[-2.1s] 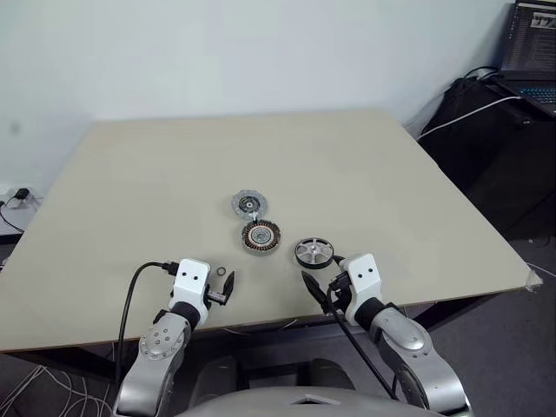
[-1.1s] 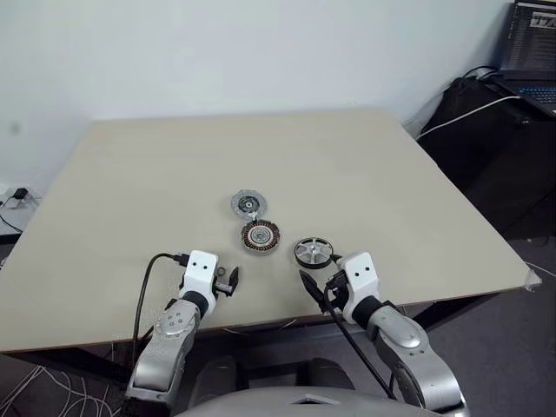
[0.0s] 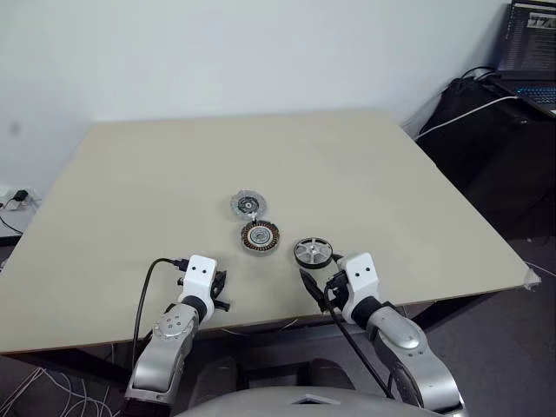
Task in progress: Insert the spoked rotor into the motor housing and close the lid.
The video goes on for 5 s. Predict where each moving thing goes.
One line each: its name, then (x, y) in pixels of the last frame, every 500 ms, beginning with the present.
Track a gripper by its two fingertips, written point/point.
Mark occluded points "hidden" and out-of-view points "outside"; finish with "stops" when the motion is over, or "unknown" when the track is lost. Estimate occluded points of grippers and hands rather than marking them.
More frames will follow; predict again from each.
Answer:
small metal ring: (220, 271) (260, 231) hidden hidden (262, 234) (262, 234) (260, 233) (258, 233) (258, 233) hidden hidden
left gripper: (216, 270)/(225, 271) (256, 229)/(263, 231) (263, 228)/(270, 230) (259, 228)/(269, 230) (241, 221)/(260, 222) (200, 242)/(214, 243) (210, 258)/(223, 259) (223, 257)/(235, 260) stops
right gripper: (300, 269)/(332, 254) (296, 268)/(328, 253) (295, 267)/(328, 253) (296, 265)/(327, 252) (295, 259)/(319, 249) (279, 241)/(285, 238) (265, 236)/(270, 233) (261, 235)/(265, 232) stops

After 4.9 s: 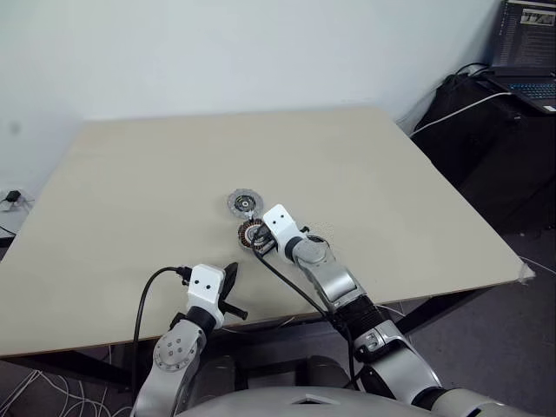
right gripper: (258, 234)/(262, 231) (256, 235)/(261, 232) (257, 233)/(261, 230) (248, 232)/(253, 229) (255, 238)/(260, 235) (250, 232)/(254, 229) (255, 236)/(259, 234) (248, 228)/(252, 226) (253, 234)/(257, 231) (248, 226)/(252, 223) (253, 234)/(257, 231)

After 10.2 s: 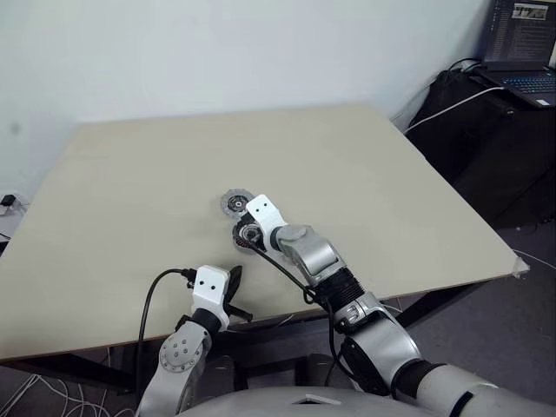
spoked rotor: hidden (307, 249) (307, 249) (307, 249) (307, 249) (304, 246) (288, 225) (260, 220) (247, 226) stops
left gripper: (229, 262)/(242, 265) (224, 267)/(237, 270) (226, 272)/(238, 275) (228, 269)/(240, 272) (230, 265)/(242, 268) (222, 259)/(235, 262) (213, 260)/(225, 262) (207, 263)/(219, 264) (209, 264)/(222, 265) (213, 264)/(225, 265) (215, 261)/(227, 263)
right gripper: (255, 235)/(259, 233) (282, 224)/(287, 220) (312, 246)/(316, 252) (314, 249)/(318, 259) (312, 249)/(317, 260) (313, 245)/(317, 252) (300, 223)/(303, 229) (270, 216)/(273, 222) (256, 222)/(260, 228) stops

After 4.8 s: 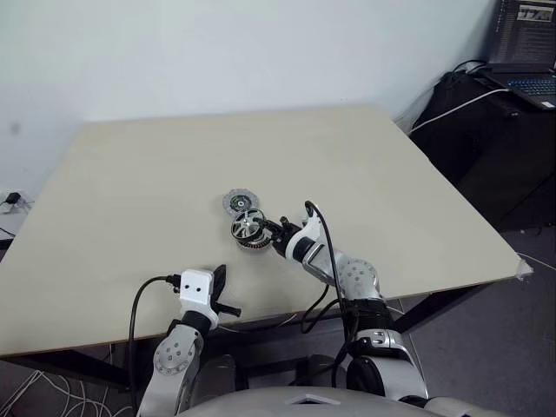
spoked rotor: (248, 226) (248, 223) (250, 226) (252, 229) (252, 233) (253, 233) (253, 233) (253, 233) (253, 233) (257, 234) (265, 236)
motor housing with copper coils: (252, 235) (252, 235) (252, 235) (252, 235) (252, 235) (252, 235) (252, 235) (252, 235) (252, 235) (256, 237) (264, 238)
round grey motor lid: (240, 203) (240, 203) (240, 203) (240, 203) (240, 203) (240, 203) (240, 203) (240, 203) (240, 203) (248, 203) (262, 204)
left gripper: (213, 263)/(225, 264) (218, 259)/(230, 261) (219, 260)/(231, 261) (216, 261)/(228, 262) (223, 257)/(235, 259) (222, 256)/(235, 258) (223, 258)/(235, 260) stops
right gripper: (257, 220)/(261, 226) (258, 218)/(261, 224) (260, 215)/(265, 223) (263, 210)/(269, 222) (269, 213)/(283, 211) (243, 225)/(252, 220) (246, 231)/(254, 221) (250, 240)/(256, 223) (250, 245)/(254, 221) (254, 248)/(258, 222) (261, 250)/(266, 224)

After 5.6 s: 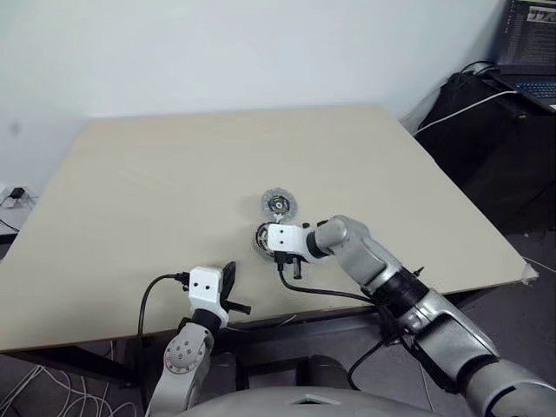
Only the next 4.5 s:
spoked rotor: (274, 238) (291, 256) (279, 247) (275, 242) (275, 239) (279, 237) (277, 235) (275, 235) stops
motor housing with copper coils: (273, 241) (290, 260) (279, 249) (275, 245) (275, 242) (279, 239) (277, 238) (275, 238) stops
round grey motor lid: (279, 204) (304, 225) (314, 238) (313, 237) (314, 232) (318, 231) (316, 229) (314, 228) (311, 222) (308, 215)
left gripper: (222, 260)/(235, 262) (227, 266)/(239, 268) (224, 269)/(236, 271) (223, 273)/(235, 275) (224, 274)/(236, 275) (227, 270)/(239, 272) (226, 269)/(238, 271) stops
right gripper: (270, 254)/(275, 227) (283, 270)/(295, 246) (264, 256)/(292, 240) (254, 249)/(292, 239) (253, 240)/(295, 227) (276, 224)/(316, 212) (327, 228)/(373, 222) (327, 246)/(370, 243) (313, 236)/(344, 236) (299, 227)/(317, 229)

